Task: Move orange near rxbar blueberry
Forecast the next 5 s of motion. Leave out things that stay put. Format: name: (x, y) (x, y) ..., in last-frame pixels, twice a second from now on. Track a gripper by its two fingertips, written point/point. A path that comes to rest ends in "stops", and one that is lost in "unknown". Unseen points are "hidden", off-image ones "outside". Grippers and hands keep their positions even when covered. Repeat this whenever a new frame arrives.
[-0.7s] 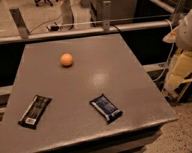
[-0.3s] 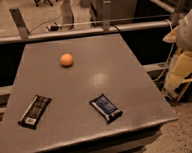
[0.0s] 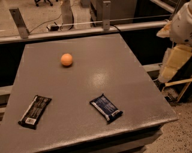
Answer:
robot gripper: (162, 81)/(158, 35) (126, 57)/(126, 18) (107, 48)/(112, 13) (100, 46)/(109, 14) (92, 50)/(102, 19) (81, 55)/(91, 26) (71, 61)/(81, 33) (64, 66)/(73, 39) (61, 69)/(71, 44) (60, 71)/(69, 48) (59, 68)/(66, 52)

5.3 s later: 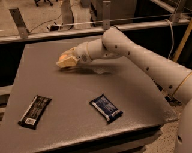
orange: (64, 60) (70, 55) (82, 55) (92, 60) (97, 67) (101, 75) (101, 83) (98, 88) (95, 88) (93, 89) (94, 89)
robot gripper: (58, 64)/(62, 54) (64, 59)/(68, 49) (76, 59)/(80, 49) (85, 64)/(89, 52) (90, 72)/(93, 60) (95, 80)/(97, 68) (94, 88)/(97, 75) (91, 93)/(94, 80) (88, 94)/(91, 80) (86, 95)/(90, 79) (88, 102)/(93, 74)

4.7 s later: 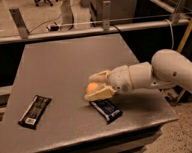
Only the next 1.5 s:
robot gripper: (86, 97)/(90, 79) (89, 105)/(94, 72) (104, 100)/(108, 61) (117, 92)/(120, 51)

